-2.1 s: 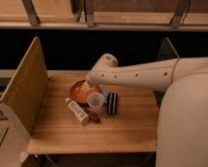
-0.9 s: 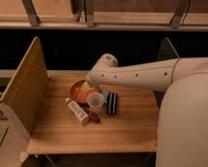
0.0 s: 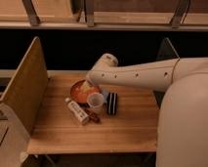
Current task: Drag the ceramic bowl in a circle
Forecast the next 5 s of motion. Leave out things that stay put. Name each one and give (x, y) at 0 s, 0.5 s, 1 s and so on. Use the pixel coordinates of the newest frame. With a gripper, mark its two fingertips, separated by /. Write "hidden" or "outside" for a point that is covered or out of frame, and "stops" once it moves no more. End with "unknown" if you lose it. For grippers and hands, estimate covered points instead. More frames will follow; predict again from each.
orange ceramic bowl: (85, 92) (85, 92) (85, 92) (85, 92) (85, 92) (85, 92) (85, 92) (85, 92) (86, 91) (88, 90) (89, 89)
robot's right gripper: (82, 90)/(94, 75) (78, 80)/(88, 64) (79, 77)/(89, 61) (86, 76)/(96, 63) (84, 80)/(94, 68) (87, 86)/(96, 74) (87, 87)/(97, 75) (88, 92)/(98, 82) (89, 91)/(93, 87) (92, 87)/(93, 86) (95, 82)/(95, 82)

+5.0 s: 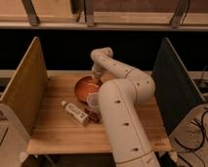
orange ceramic bowl: (89, 89) (83, 90) (84, 92) (90, 93) (87, 91) (82, 90) (83, 92) (91, 93) (89, 88) (82, 88) (87, 91)
clear plastic cup: (96, 102) (96, 102) hidden (98, 105) hidden hidden hidden (98, 106) hidden hidden hidden
robot's right gripper: (95, 82)/(95, 82) (87, 83)/(87, 82) (90, 85)/(90, 85) (99, 87)/(100, 86) (94, 84)/(94, 83) (85, 81)/(85, 80) (89, 85)/(89, 84) (98, 86)/(98, 85) (93, 80)/(93, 79) (84, 80)/(84, 79) (82, 84)/(83, 83)

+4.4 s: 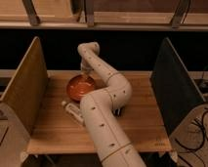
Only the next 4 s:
orange ceramic bowl: (81, 88) (86, 90) (91, 92) (91, 91) (85, 90) (82, 92) stops
robot's right gripper: (85, 79)/(86, 78) (81, 83)/(82, 83) (94, 85)/(95, 84) (99, 84)/(100, 83) (88, 82)/(89, 81) (87, 84)/(88, 82) (87, 83)/(88, 82) (87, 83)/(88, 82) (86, 86)/(89, 80)

